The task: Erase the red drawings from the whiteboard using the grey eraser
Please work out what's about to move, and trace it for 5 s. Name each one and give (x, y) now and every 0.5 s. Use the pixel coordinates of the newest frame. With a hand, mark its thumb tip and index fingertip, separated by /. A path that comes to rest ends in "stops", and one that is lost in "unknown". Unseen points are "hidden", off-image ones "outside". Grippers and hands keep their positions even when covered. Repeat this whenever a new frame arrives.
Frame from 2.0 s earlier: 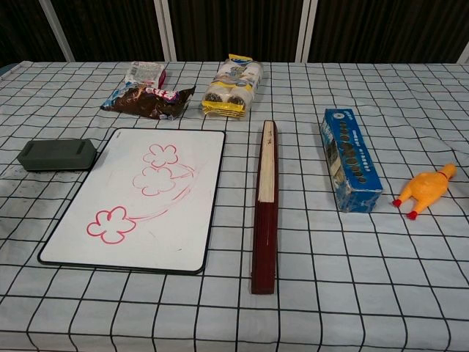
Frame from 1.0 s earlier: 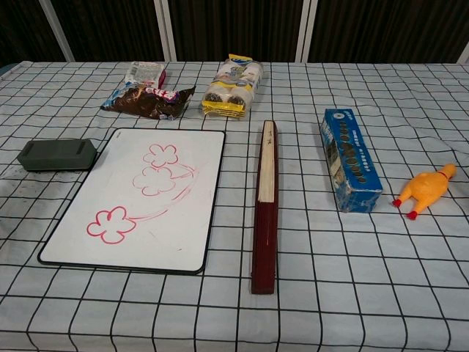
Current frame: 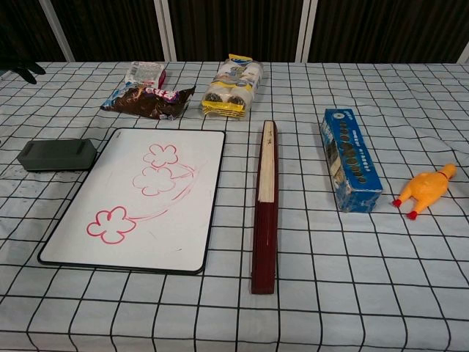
grey eraser: (57, 155) (57, 155) (57, 155) (57, 155) (57, 155) (59, 150) (62, 133) (108, 90) (160, 117) (164, 133) (162, 147)
five-fingered robot hand: (0, 128)/(35, 83) (29, 161)/(59, 117) (40, 166)/(63, 132) (44, 166)/(59, 139) (45, 167)/(58, 144) (46, 161)/(58, 138) (48, 145)/(62, 122) (95, 102)/(107, 78) (149, 128)/(159, 105) (155, 143)/(163, 121) (149, 157)/(162, 134)

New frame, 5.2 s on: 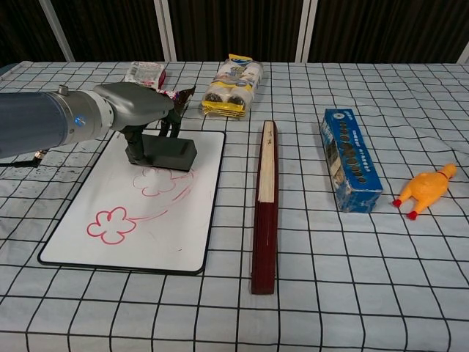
grey eraser: (161, 153) (154, 182) (131, 208) (117, 218) (121, 212) (148, 183) (166, 156) (182, 161) (176, 184) (143, 212) (104, 241)
five-fingered robot hand: (147, 163)/(161, 139) (137, 194)/(157, 167) (114, 220)/(139, 191) (100, 229)/(126, 199) (104, 223)/(130, 193) (132, 194)/(154, 166) (151, 166)/(169, 141) (166, 171)/(186, 145) (158, 196)/(182, 169) (125, 224)/(153, 196) (85, 250)/(116, 222)

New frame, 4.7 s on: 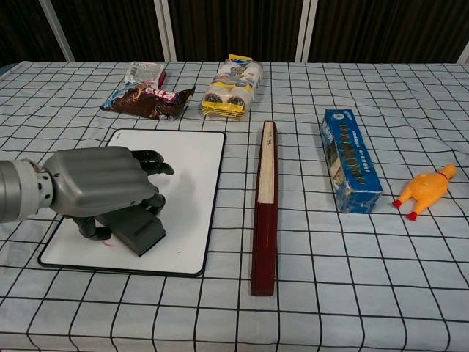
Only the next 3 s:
grey eraser: (128, 224) (88, 252) (70, 196) (25, 145) (4, 140) (16, 156) (16, 162)
five-fingered robot hand: (109, 235)/(139, 208) (68, 260)/(101, 232) (52, 209)/(83, 178) (18, 158)/(34, 129) (0, 151)/(14, 123) (0, 154)/(36, 122) (0, 125)/(49, 84)

